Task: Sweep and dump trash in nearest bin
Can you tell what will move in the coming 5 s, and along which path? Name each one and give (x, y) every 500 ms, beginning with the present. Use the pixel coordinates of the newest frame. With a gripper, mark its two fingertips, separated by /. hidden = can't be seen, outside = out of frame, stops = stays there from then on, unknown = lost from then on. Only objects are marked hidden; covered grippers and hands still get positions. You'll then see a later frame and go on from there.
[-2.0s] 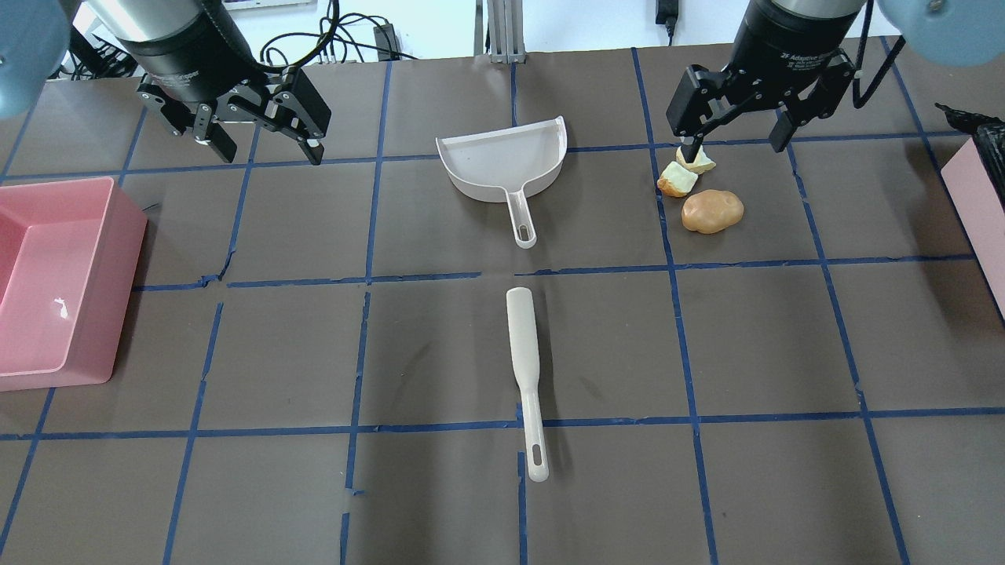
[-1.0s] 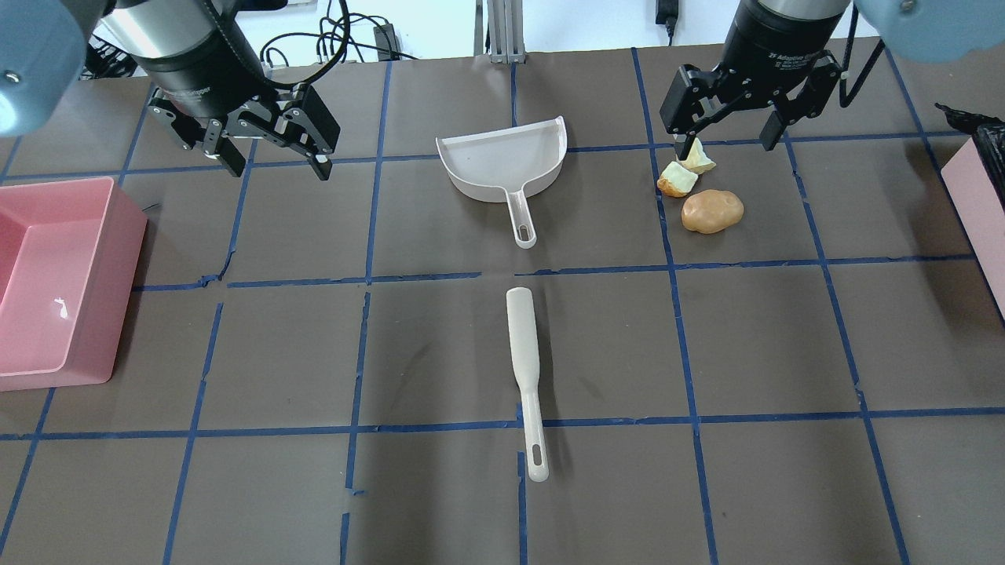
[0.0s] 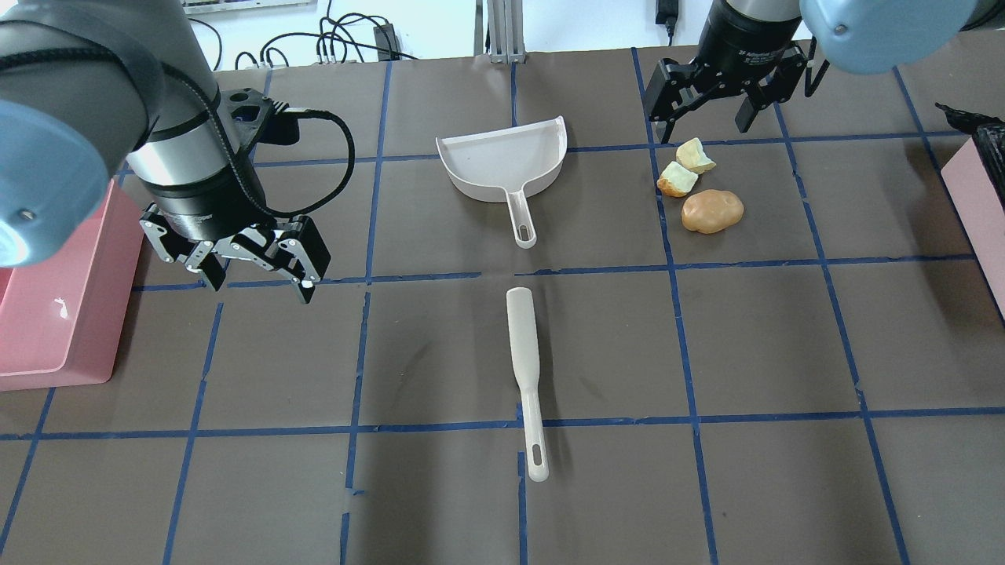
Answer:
robot's left gripper: (230, 283)/(311, 294) (298, 365)/(381, 392) (421, 387)/(501, 389) (483, 422)/(560, 415) (497, 427)/(566, 433) (506, 428)/(571, 430) (508, 425)/(568, 428) (506, 434)/(564, 436) (514, 438)/(553, 439) (523, 438)/(542, 439) (509, 436)/(529, 438)

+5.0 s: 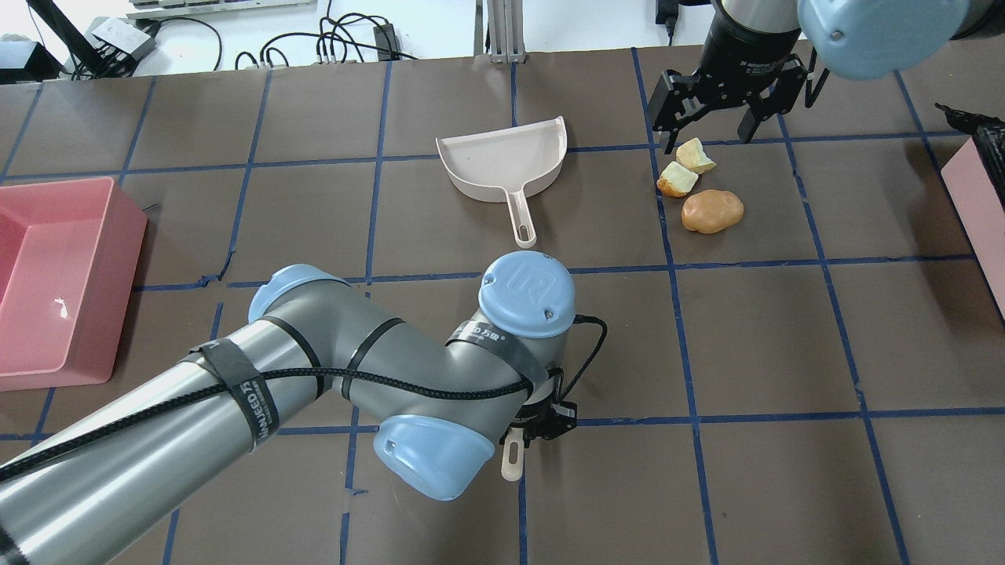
white hand brush: (520, 372) (479, 329) (427, 263) (359, 217) (314, 193) (295, 192) (284, 190) (283, 190) (286, 191) stops
robot's left gripper: (507, 436)/(527, 438) (468, 413)/(490, 414) (414, 342)/(438, 341) (335, 285)/(360, 287) (281, 267)/(306, 269) (259, 265)/(284, 268) (252, 267)/(278, 269) (252, 269)/(278, 270) (256, 271)/(282, 272) (268, 269)/(293, 270) (269, 269)/(294, 270)
robot's right gripper: (667, 149)/(739, 141) (663, 150)/(735, 142) (655, 162)/(726, 152) (609, 181)/(675, 168) (542, 204)/(602, 190) (499, 224)/(555, 212) (494, 231)/(549, 219) (497, 236)/(549, 226) (499, 231)/(544, 223) (502, 232)/(540, 225) (516, 229)/(536, 225)

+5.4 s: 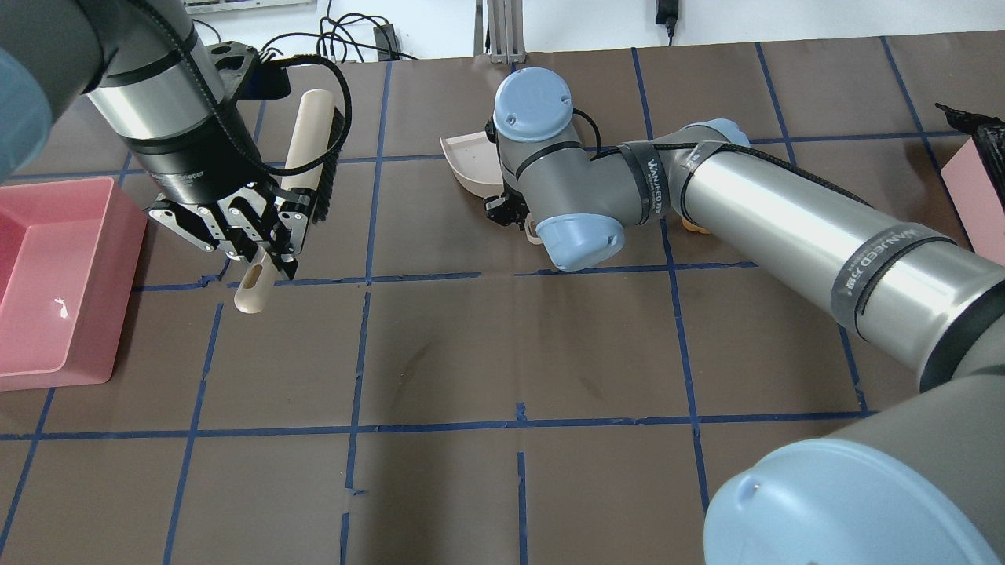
white hand brush: (294, 193) (294, 194) (294, 194) (303, 195) (349, 198) (394, 201) (450, 205) (569, 209) (637, 213) (670, 237) (696, 253)
white dustpan: (509, 165) (557, 143) (604, 121) (657, 109) (726, 136) (796, 163) (853, 187) (835, 191) (813, 182) (802, 190) (798, 192)
robot's left gripper: (267, 271)/(293, 272) (266, 271)/(291, 272) (265, 272)/(290, 273) (266, 273)/(291, 274) (272, 275)/(297, 276) (312, 284)/(337, 283) (447, 286)/(470, 285) (579, 285)/(599, 281) (675, 275)/(692, 266) (713, 285)/(726, 273) (742, 302)/(755, 291)
robot's right gripper: (522, 225)/(541, 222) (541, 211)/(560, 206) (614, 176)/(633, 169) (738, 141)/(754, 129) (883, 143)/(893, 127) (963, 161)/(962, 143) (978, 165)/(970, 148) (949, 167)/(941, 151) (919, 165)/(913, 149) (909, 175)/(903, 159) (905, 177)/(899, 161)

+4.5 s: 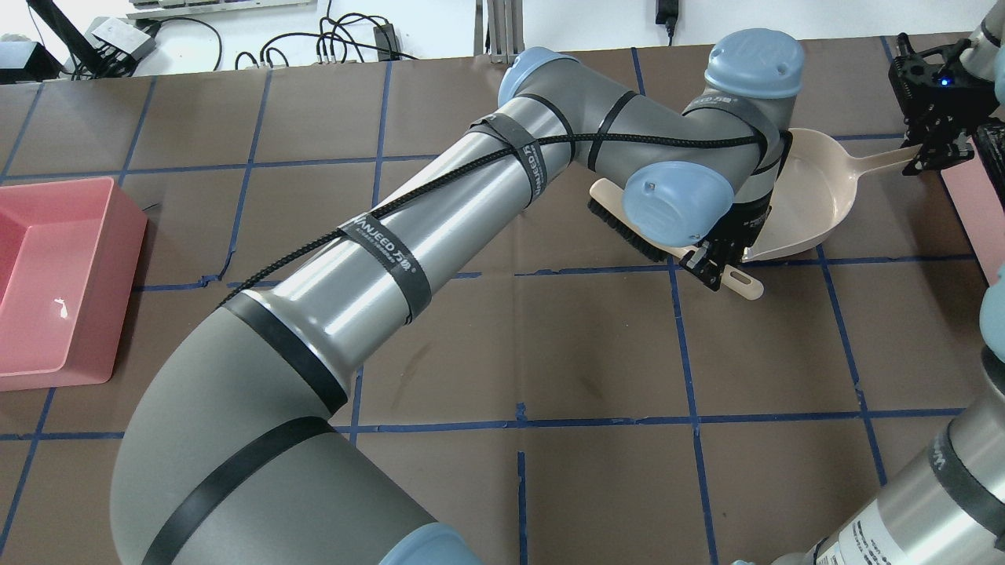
white hand brush: (667, 235) (695, 252) (707, 267) (709, 267) (712, 264) (724, 254) (736, 242) (719, 234) (665, 215) (641, 181) (669, 186)
robot's left gripper: (711, 284)/(724, 273) (741, 300)/(754, 289) (744, 314)/(758, 304) (743, 317)/(758, 307) (742, 316)/(758, 308) (739, 314)/(757, 310) (724, 308)/(743, 311) (731, 307)/(750, 308) (672, 280)/(690, 276) (673, 237)/(688, 230) (689, 245)/(705, 240)
robot's right gripper: (909, 175)/(903, 159) (906, 177)/(900, 161) (900, 175)/(894, 159) (899, 175)/(893, 159) (898, 174)/(892, 159) (898, 175)/(891, 159) (897, 175)/(891, 159) (895, 175)/(889, 160) (891, 175)/(885, 160) stops

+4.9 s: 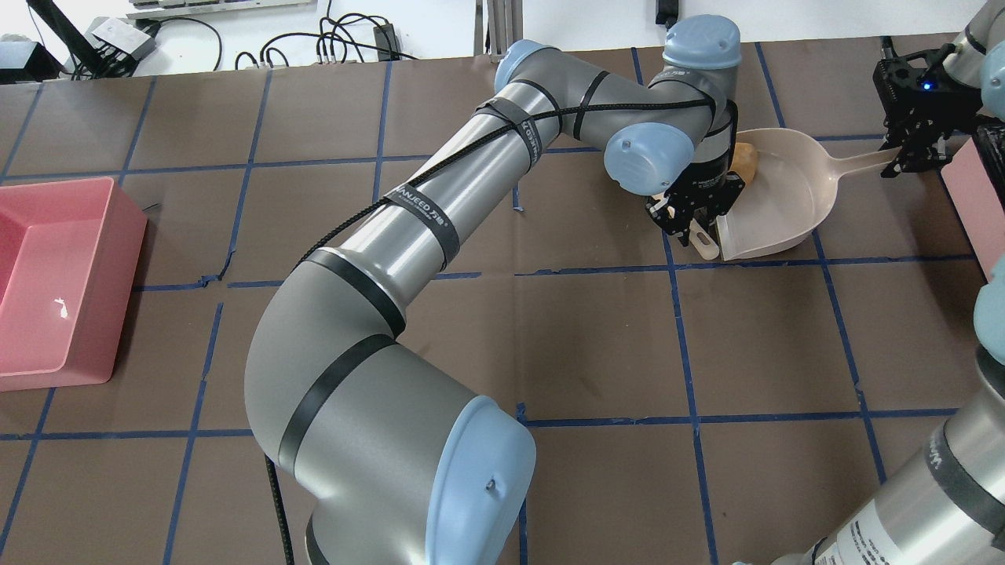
white hand brush: (659, 184) (699, 192) (719, 195) (729, 195) (705, 191) (682, 187) (607, 249) (539, 311) (502, 345) (510, 344) (519, 345)
white dustpan: (784, 190) (784, 190) (784, 190) (784, 190) (784, 189) (785, 189) (799, 174) (859, 152) (931, 133) hidden hidden
brown potato-like bun: (733, 168) (750, 175) (777, 182) (799, 188) (796, 189) (794, 190) (808, 178) (872, 161) (950, 148) hidden hidden
bread chunk with orange crust: hidden hidden hidden hidden hidden (749, 188) (763, 173) (823, 150) (895, 130) hidden hidden
pale yellow bread chunk: hidden hidden hidden hidden hidden (765, 166) (779, 151) (844, 127) (922, 107) hidden hidden
robot's left gripper: (685, 241)/(701, 235) (695, 260)/(713, 259) (697, 262)/(714, 266) (683, 254)/(697, 262) (686, 261)/(703, 268) (670, 255)/(688, 259) (581, 314)/(600, 315) (508, 404)/(528, 405) (488, 411)/(507, 411) (498, 411)/(517, 411) (514, 406)/(532, 405)
robot's right gripper: (887, 177)/(882, 161) (887, 177)/(882, 162) (888, 177)/(882, 162) (888, 177)/(882, 162) (887, 179)/(881, 163) (888, 180)/(882, 164) (897, 174)/(893, 158) (960, 157)/(958, 139) outside outside outside

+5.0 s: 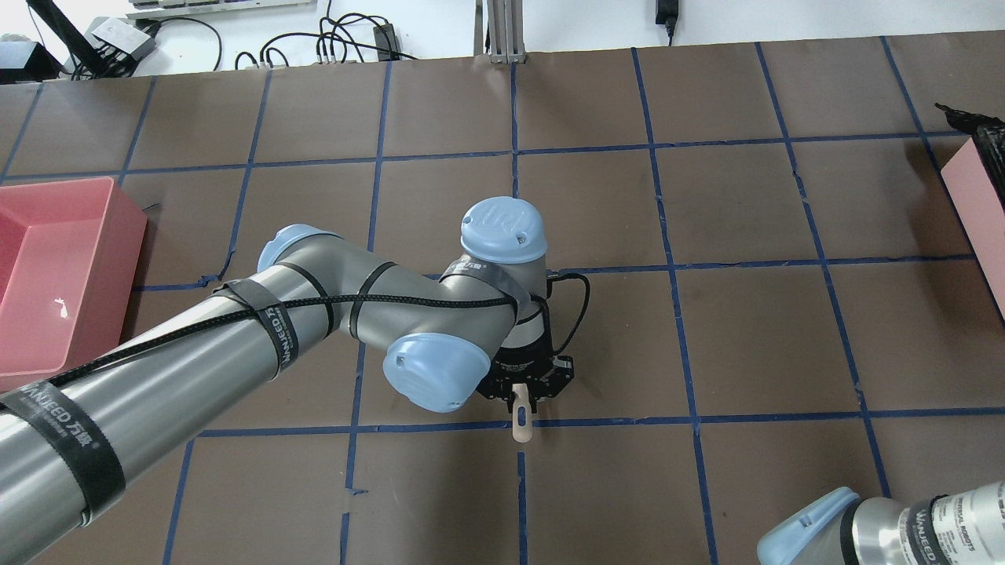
white dustpan: hidden hidden hidden hidden hidden hidden hidden hidden (868, 94) (733, 107) (633, 121)
robot's left gripper: (514, 406)/(532, 406) (513, 408)/(534, 407) (497, 406)/(549, 404) (499, 372)/(563, 372) (462, 294)/(528, 298) (349, 232)/(417, 246) (306, 203)/(381, 221) (290, 194)/(368, 213) (287, 194)/(367, 210) (270, 188)/(355, 191) (259, 183)/(345, 182)
robot's right gripper: outside outside outside outside outside outside outside outside outside (826, 138)/(840, 121) (693, 162)/(710, 150)

